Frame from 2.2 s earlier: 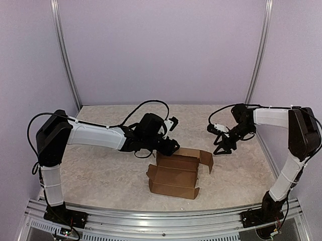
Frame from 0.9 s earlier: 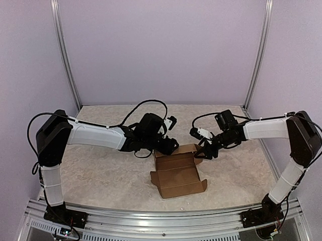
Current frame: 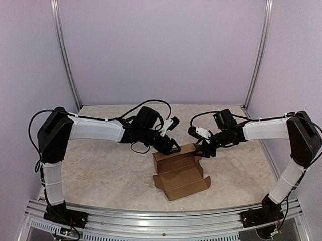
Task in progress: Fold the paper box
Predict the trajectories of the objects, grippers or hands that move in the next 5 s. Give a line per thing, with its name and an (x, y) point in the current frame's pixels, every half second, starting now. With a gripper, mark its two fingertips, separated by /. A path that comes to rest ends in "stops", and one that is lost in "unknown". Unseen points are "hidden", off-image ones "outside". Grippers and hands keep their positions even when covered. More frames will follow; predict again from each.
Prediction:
brown cardboard box: (180, 170) (180, 170) (179, 169) (178, 169) (177, 168) (176, 167) (176, 166) (176, 165) (179, 164) (184, 164) (195, 171)
robot's left gripper: (172, 145)/(180, 150) (175, 146)/(182, 151) (175, 146)/(182, 150) (175, 146)/(182, 150) (175, 146)/(182, 149) (174, 146)/(182, 149) (173, 145)/(181, 148) (173, 145)/(181, 147) (173, 144)/(181, 146) (158, 130)/(168, 132) (143, 128)/(153, 130)
robot's right gripper: (193, 154)/(195, 146) (198, 151)/(200, 139) (203, 153)/(204, 143) (199, 157)/(199, 148) (196, 154)/(197, 148) (193, 155)/(195, 149) (190, 151)/(193, 146) (185, 151)/(188, 145) (183, 144)/(184, 143) (182, 134)/(182, 133) (195, 158)/(195, 157)

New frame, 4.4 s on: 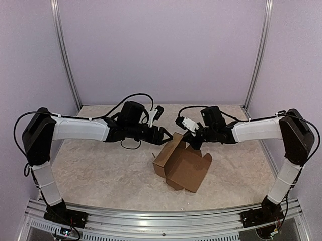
brown cardboard box: (181, 163) (193, 170) (205, 177) (215, 183) (216, 184) (211, 182) (204, 179) (198, 176) (196, 175) (195, 173) (194, 172)
robot's left gripper: (163, 136)/(172, 138) (145, 127)/(155, 129) (143, 130)/(153, 132) (144, 135)/(154, 137) (145, 144)/(155, 146) (159, 155)/(168, 157) (162, 160)/(170, 161) (162, 159)/(171, 160) (169, 160)/(177, 160) (168, 160)/(176, 158) (167, 163)/(175, 161)
robot's right gripper: (182, 139)/(182, 138) (192, 148)/(192, 147) (195, 165)/(195, 162) (200, 173)/(200, 172) (201, 172)/(201, 171) (187, 156)/(187, 155) (182, 158)/(182, 157) (185, 159)/(185, 157) (183, 158)/(183, 156) (183, 155)/(183, 154) (183, 155)/(183, 153)

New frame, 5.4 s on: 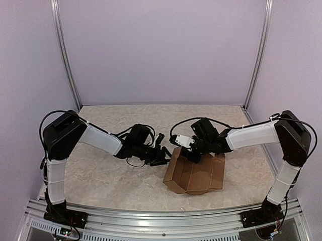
brown cardboard box: (194, 171) (195, 173) (195, 175) (196, 175) (198, 175) (198, 175) (199, 175) (209, 175) (220, 174) (230, 173) (230, 173)
robot's left gripper: (167, 163)/(174, 160) (152, 158)/(161, 157) (174, 141)/(180, 145) (176, 160)/(181, 163) (177, 161)/(182, 165) (185, 155)/(188, 159) (185, 162)/(188, 166) (173, 162)/(176, 164) (156, 174)/(160, 176) (183, 136)/(189, 145) (219, 135)/(222, 145)
robot's right gripper: (183, 154)/(184, 151) (202, 150)/(206, 139) (220, 152)/(226, 146) (217, 158)/(222, 153) (217, 161)/(223, 156) (220, 160)/(227, 154) (220, 164)/(228, 157) (217, 163)/(226, 157) (218, 135)/(223, 126) (235, 123)/(247, 113) (249, 134)/(262, 125)

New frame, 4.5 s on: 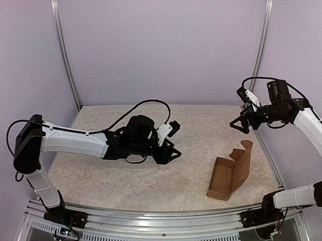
brown cardboard box: (230, 173) (230, 173) (231, 173) (234, 174) (235, 173) (212, 150) (186, 146) (178, 153) (178, 160) (176, 165) (175, 171)
robot's left gripper: (174, 146)/(181, 154) (216, 134)/(219, 144) (232, 143)/(233, 154) (235, 153)/(236, 158) (233, 155)/(233, 155) (196, 132)/(196, 132) (154, 134)/(154, 134) (156, 139)/(156, 139) (159, 146)/(159, 146) (156, 150)/(156, 150) (157, 155)/(157, 155)
robot's right gripper: (231, 124)/(241, 114) (248, 131)/(261, 123) (250, 135)/(263, 126) (250, 136)/(262, 127) (251, 136)/(263, 128) (245, 118)/(254, 109) (225, 128)/(231, 118) (206, 147)/(208, 138) (200, 157)/(200, 146) (202, 165)/(200, 150) (195, 168)/(193, 153)

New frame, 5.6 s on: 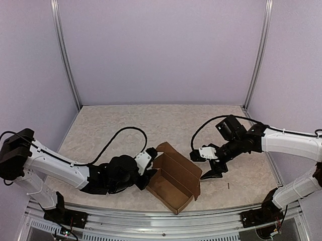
brown cardboard box: (174, 178) (175, 178) (175, 178) (175, 177) (176, 174) (178, 166) (179, 159) stops
robot's left gripper: (151, 165)/(157, 170) (150, 150)/(158, 159) (153, 145)/(161, 154) (167, 146)/(168, 148) (167, 147)/(167, 148) (171, 134)/(171, 134) (171, 129)/(172, 130) (167, 128)/(172, 134) (166, 136)/(168, 140) (167, 145)/(167, 145) (168, 151)/(168, 151)
robot's right gripper: (201, 179)/(196, 161) (202, 181)/(197, 162) (201, 182)/(196, 163) (201, 182)/(196, 163) (201, 181)/(197, 163) (204, 164)/(202, 146) (204, 160)/(203, 143) (207, 161)/(206, 142) (208, 167)/(207, 149) (200, 169)/(199, 153) (198, 165)/(198, 151)

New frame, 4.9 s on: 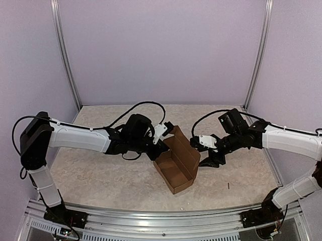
brown cardboard box: (179, 161) (179, 161) (179, 161) (177, 161) (176, 161) (173, 154) (173, 150) (173, 151) (172, 154) stops
robot's left gripper: (168, 149)/(168, 149) (169, 145)/(169, 145) (159, 135)/(166, 141) (169, 139)/(171, 142) (171, 143)/(171, 143) (166, 139)/(166, 139) (161, 135)/(161, 135) (160, 136)/(161, 136) (162, 137)/(162, 137) (162, 142)/(162, 142) (165, 136)/(165, 136)
robot's right gripper: (198, 165)/(198, 151) (198, 163)/(198, 149) (199, 168)/(198, 152) (197, 173)/(195, 157) (195, 170)/(194, 155) (194, 169)/(193, 149) (189, 164)/(190, 146) (199, 162)/(197, 144) (193, 160)/(192, 143) (189, 162)/(188, 144) (192, 167)/(190, 149)

